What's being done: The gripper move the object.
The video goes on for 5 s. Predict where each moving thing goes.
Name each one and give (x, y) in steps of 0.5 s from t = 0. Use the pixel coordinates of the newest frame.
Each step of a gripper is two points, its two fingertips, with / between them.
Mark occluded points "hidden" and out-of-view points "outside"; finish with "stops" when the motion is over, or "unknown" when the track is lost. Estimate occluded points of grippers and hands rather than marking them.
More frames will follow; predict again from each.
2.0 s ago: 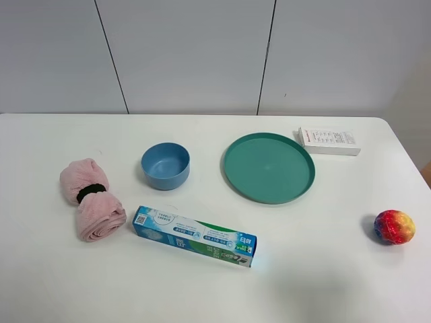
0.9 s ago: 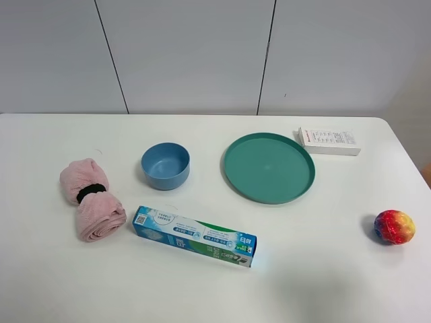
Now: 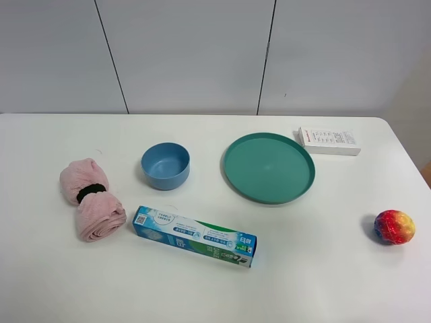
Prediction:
blue and green toothpaste box: (195, 236) (195, 236) (195, 236) (195, 236) (195, 236) (195, 236) (195, 236) (195, 236) (195, 237) (195, 233) (185, 213)
black robot gripper: outside (336, 153)/(331, 140) (270, 196)/(267, 187) (215, 235)/(214, 229) (201, 254)/(202, 245) (195, 257)/(198, 244) (194, 259)/(202, 238) (191, 256)/(203, 231) (189, 252)/(203, 229) (188, 246)/(202, 226) (179, 227)/(194, 206)

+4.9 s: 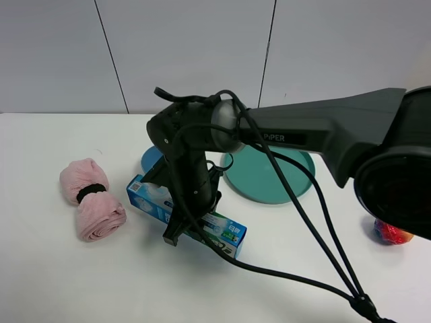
blue and green toothpaste box: (187, 217) (181, 187) (201, 147) (225, 141) (280, 180) (321, 216) (314, 230) (301, 226) (305, 215) (304, 213) (300, 219)
black robot gripper: (180, 231)/(195, 211) (176, 203)/(192, 184) (201, 174)/(219, 153) (225, 172)/(244, 150) (281, 210)/(300, 188) (323, 243)/(340, 218) (321, 251)/(333, 225) (316, 245)/(323, 220) (320, 233)/(325, 209) (319, 231)/(323, 207) (312, 240)/(319, 211)

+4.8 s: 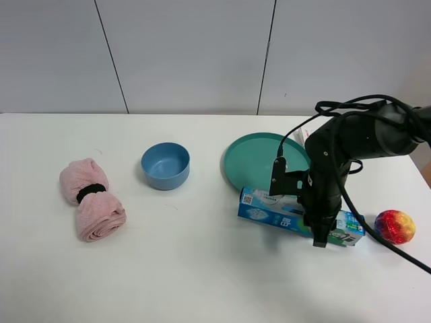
black robot gripper: (315, 235)/(321, 211) (309, 246)/(318, 212) (300, 246)/(310, 219) (291, 219)/(294, 209) (283, 169)/(279, 161) (340, 106)/(339, 93) (399, 139)/(401, 125) (428, 200)/(430, 194) outside outside outside

